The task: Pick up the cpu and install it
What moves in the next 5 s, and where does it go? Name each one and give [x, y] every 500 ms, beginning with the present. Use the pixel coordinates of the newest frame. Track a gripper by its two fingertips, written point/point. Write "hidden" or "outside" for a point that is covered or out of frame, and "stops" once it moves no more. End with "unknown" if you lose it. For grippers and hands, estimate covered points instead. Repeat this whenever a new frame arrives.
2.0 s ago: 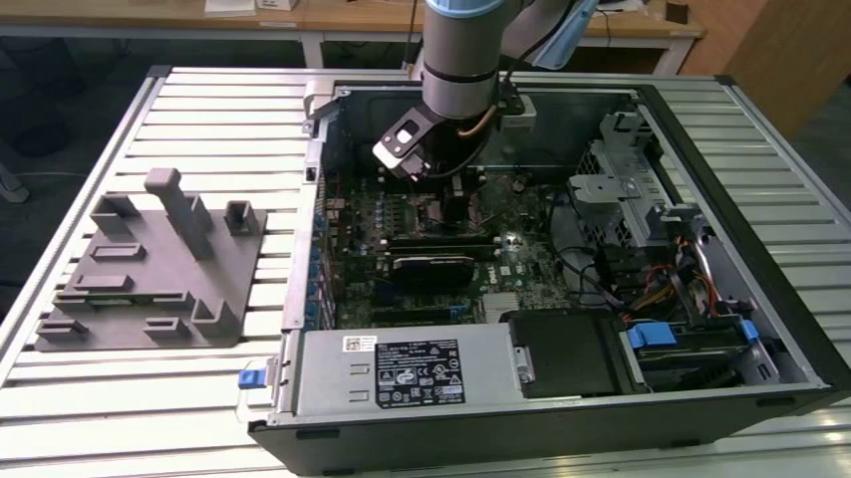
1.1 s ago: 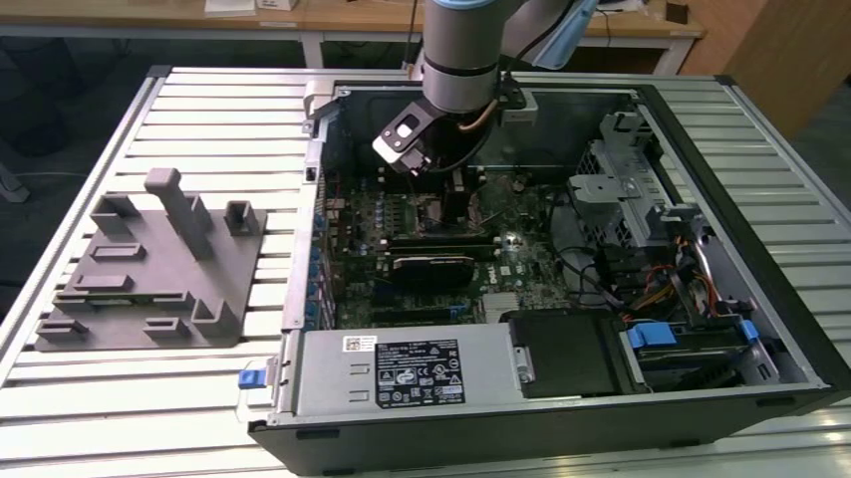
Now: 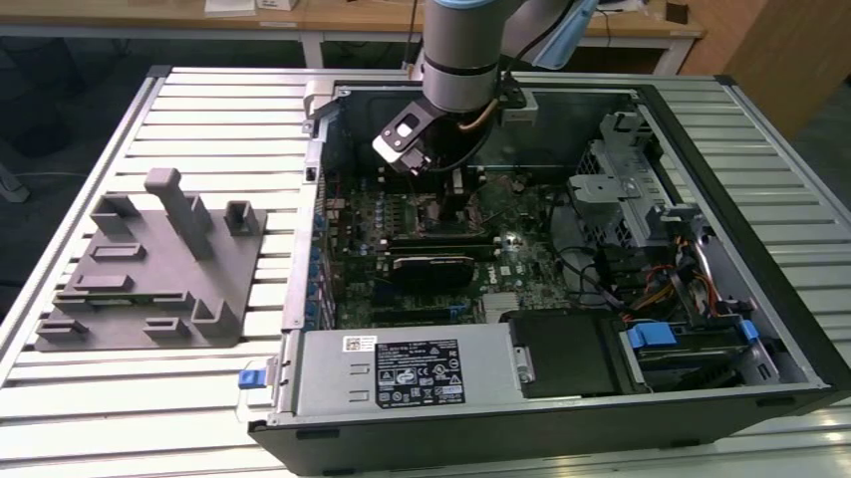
gripper: [447, 222]/[444, 202] [446, 216]/[445, 208] [445, 212]/[445, 212] [445, 211]/[445, 211] [445, 212]/[445, 212] [445, 212]/[445, 212] [445, 213]/[445, 213] [445, 213]/[445, 213] [445, 210]/[445, 209] [446, 203]/[446, 203] [447, 196]/[447, 196]

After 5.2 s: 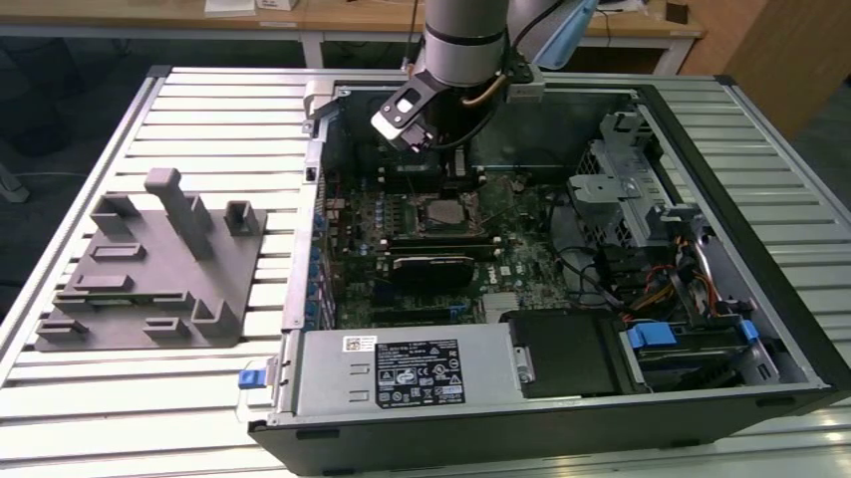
gripper: [447, 196]/[447, 196] [447, 196]/[447, 196] [447, 196]/[447, 196] [447, 194]/[447, 193] [448, 187]/[448, 187] [449, 180]/[449, 180] [450, 178]/[449, 178] [451, 178]/[450, 177] [460, 178]/[459, 177] [472, 177]/[472, 177] [483, 177]/[482, 177]

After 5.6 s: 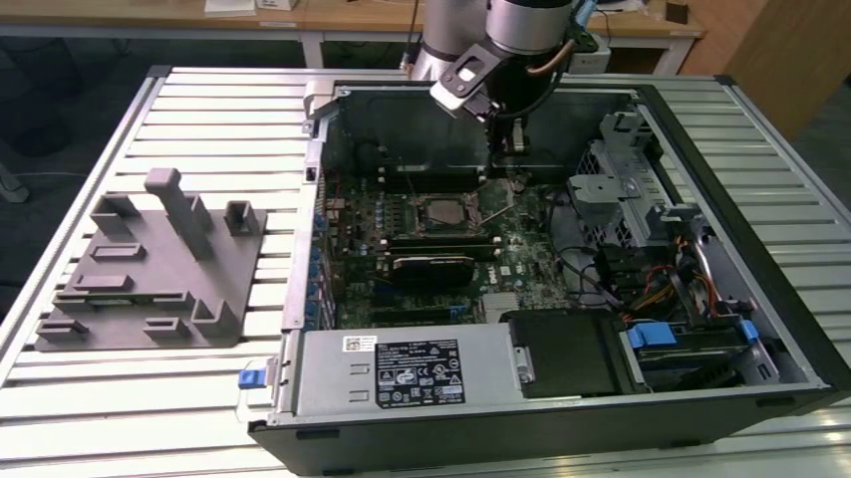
gripper: [494, 176]/[494, 176] [502, 175]/[502, 175] [511, 175]/[511, 175] [519, 176]/[519, 176] [523, 178]/[523, 178] [524, 181]/[524, 181] [524, 184]/[524, 184] [523, 187]/[523, 187] [523, 190]/[523, 190] [523, 190]/[523, 190] [516, 190]/[516, 190]

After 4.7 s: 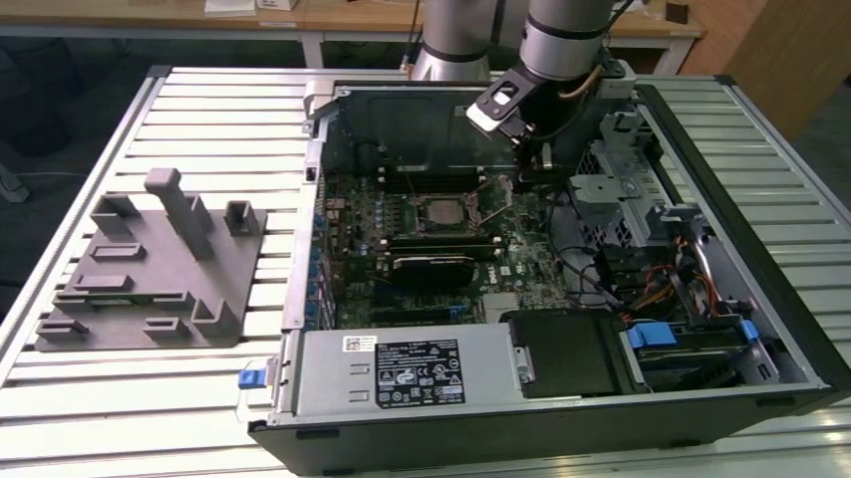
metal CPU socket retention plate: [495, 198] [488, 195] [477, 192] [459, 201] [446, 209] stops
gripper: [521, 190]/[521, 190] [512, 190]/[512, 190] [496, 190]/[496, 190] [481, 190]/[481, 190] [477, 190]/[476, 190] [476, 190]/[476, 190] [473, 193]/[473, 192] [472, 194]/[472, 193] [468, 196]/[468, 195] [463, 198]/[463, 197] [459, 199]/[459, 199]

